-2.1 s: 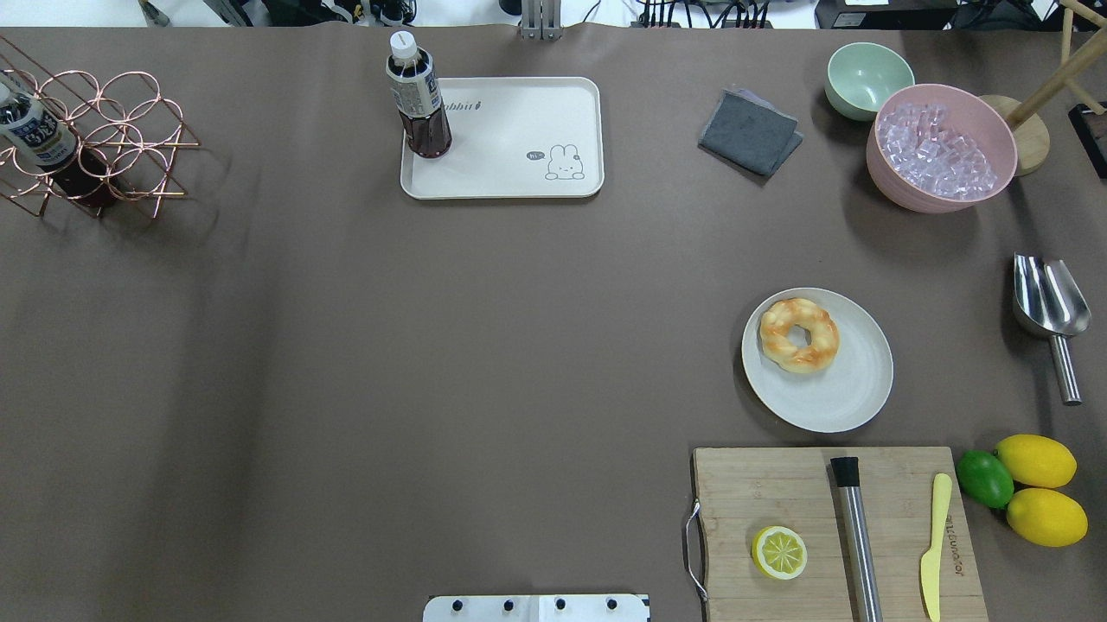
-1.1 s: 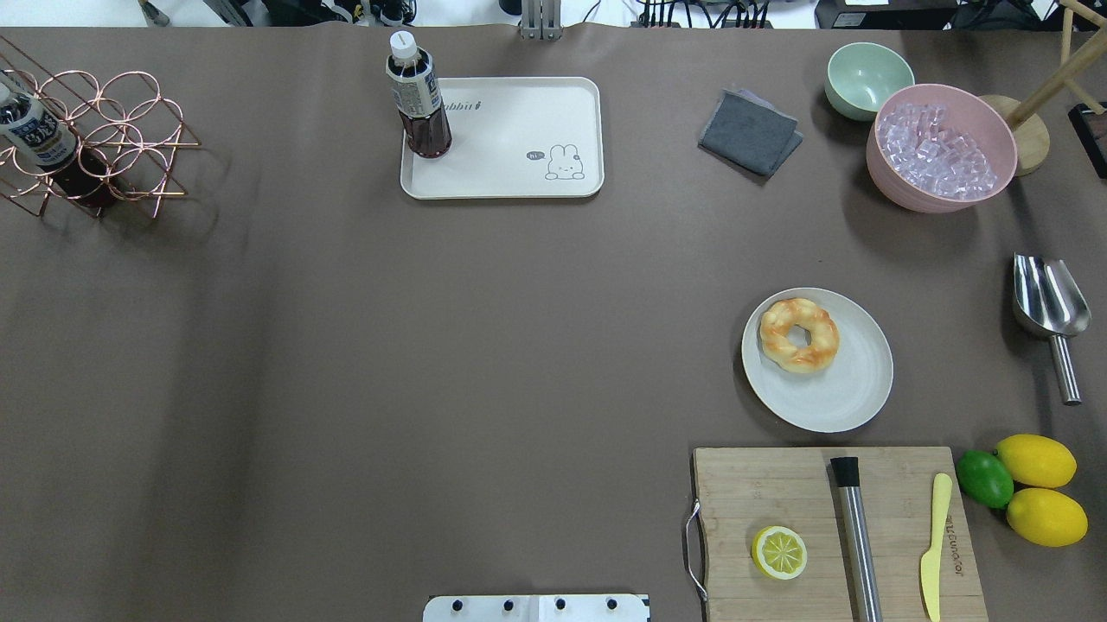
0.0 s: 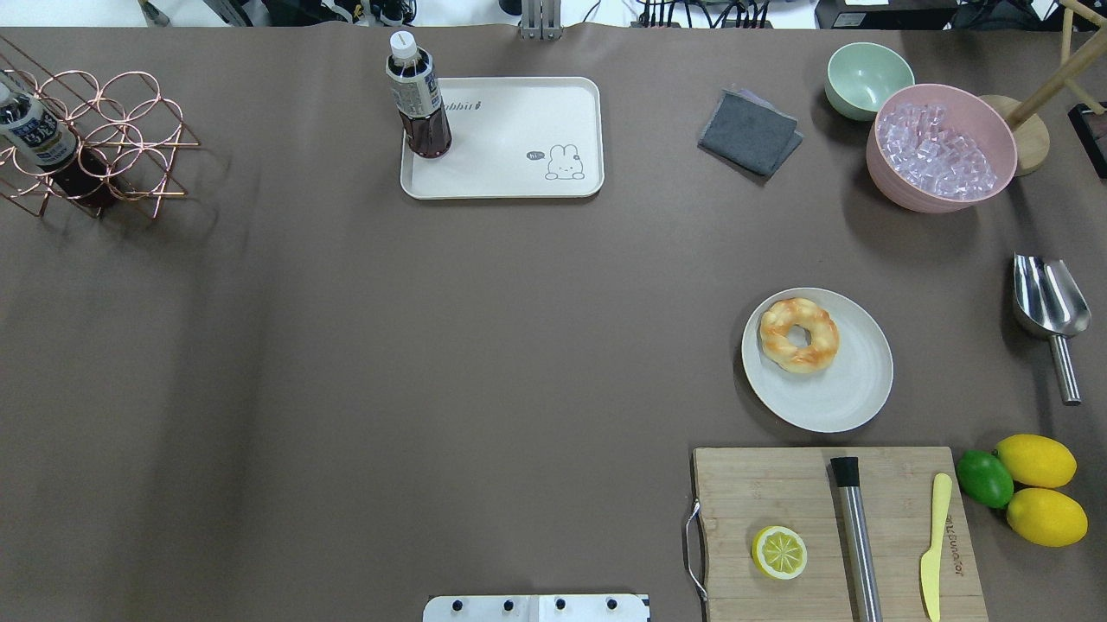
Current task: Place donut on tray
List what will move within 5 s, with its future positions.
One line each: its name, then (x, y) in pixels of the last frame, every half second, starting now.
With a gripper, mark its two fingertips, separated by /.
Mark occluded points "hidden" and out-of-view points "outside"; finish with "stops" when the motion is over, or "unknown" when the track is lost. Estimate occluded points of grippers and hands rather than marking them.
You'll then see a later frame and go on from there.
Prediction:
glazed donut: (799, 335) (799, 335) (799, 335) (799, 335) (799, 335) (799, 335) (799, 335) (799, 335) (799, 335) (793, 311) (784, 280)
round white plate: (816, 359) (816, 359) (816, 359) (816, 359) (816, 359) (816, 359) (816, 359) (816, 359) (816, 359) (805, 336) (788, 306)
black robot gripper: outside outside outside outside (881, 276)/(887, 288) (828, 299)/(835, 311) (841, 307)/(848, 319) (839, 316)/(848, 328) (842, 322)/(848, 330) (849, 309)/(854, 317) (853, 290)/(858, 298)

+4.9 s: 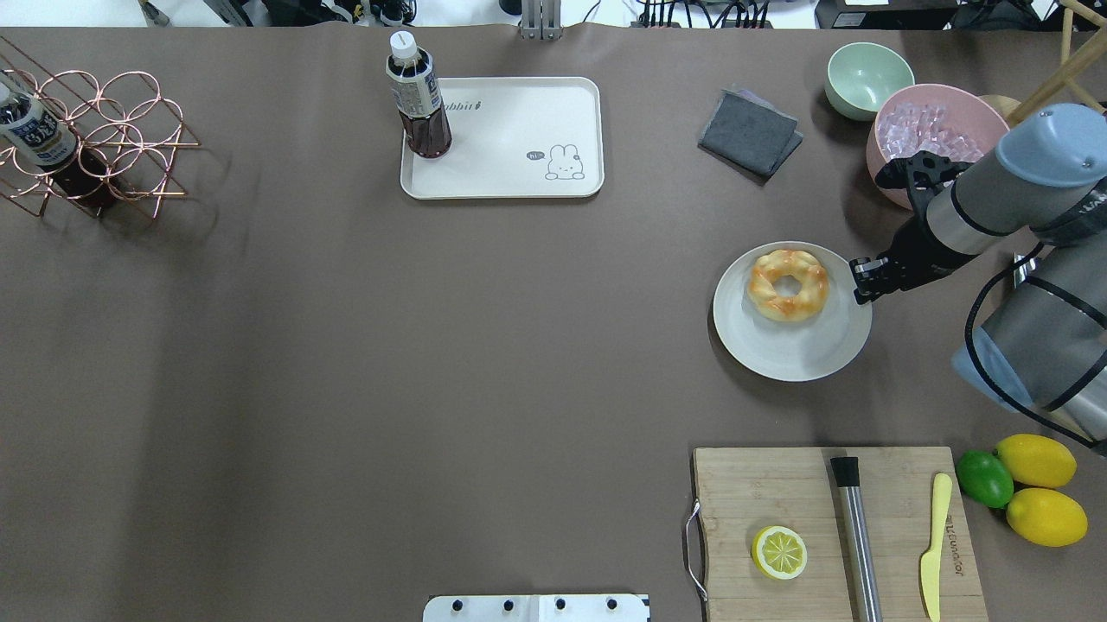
glazed donut: (787, 285) (771, 256) (618, 164) (579, 137) (555, 102) (545, 114) (545, 127) stops
round white plate: (792, 311) (771, 282) (603, 182) (558, 150) (529, 109) (519, 120) stops
black robot gripper: (856, 294)/(861, 302) (838, 273)/(842, 281) (661, 201)/(666, 208) (610, 181)/(616, 188) (567, 151)/(572, 157) (556, 160)/(561, 167) (532, 147)/(542, 157) (579, 119)/(585, 131) (732, 167)/(737, 179) (954, 223)/(959, 237) outside

